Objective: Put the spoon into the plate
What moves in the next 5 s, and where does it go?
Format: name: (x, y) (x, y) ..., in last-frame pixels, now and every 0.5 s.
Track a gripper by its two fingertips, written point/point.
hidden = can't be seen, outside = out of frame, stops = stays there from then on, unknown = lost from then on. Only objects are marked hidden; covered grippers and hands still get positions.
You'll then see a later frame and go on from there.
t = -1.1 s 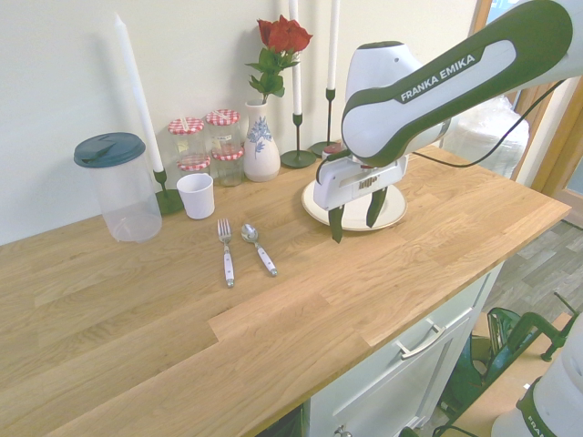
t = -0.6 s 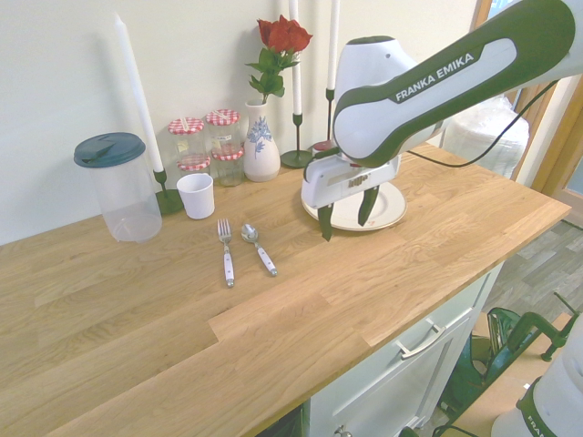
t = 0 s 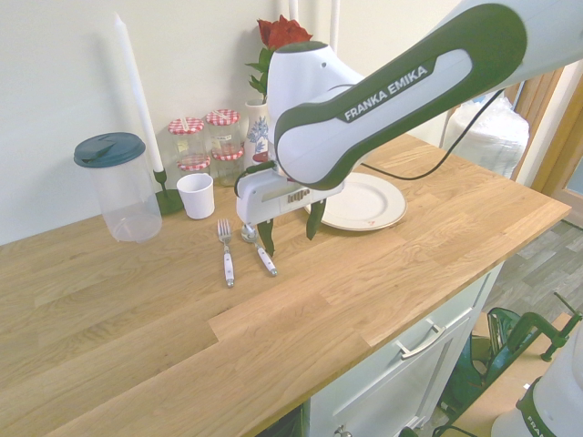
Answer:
white-handled spoon: (259, 249) (259, 249) (259, 249) (259, 248) (259, 248) (255, 239) (266, 194) (305, 164) (334, 174) (357, 183) (357, 189)
robot gripper: (271, 257)/(310, 240) (260, 271)/(298, 254) (259, 273)/(295, 259) (261, 273)/(289, 262) (263, 270)/(279, 264) (262, 261)/(270, 257) (272, 214)/(280, 211) (311, 182)/(320, 179) (341, 190)/(350, 186) (365, 197)/(373, 193) (365, 204)/(373, 200)

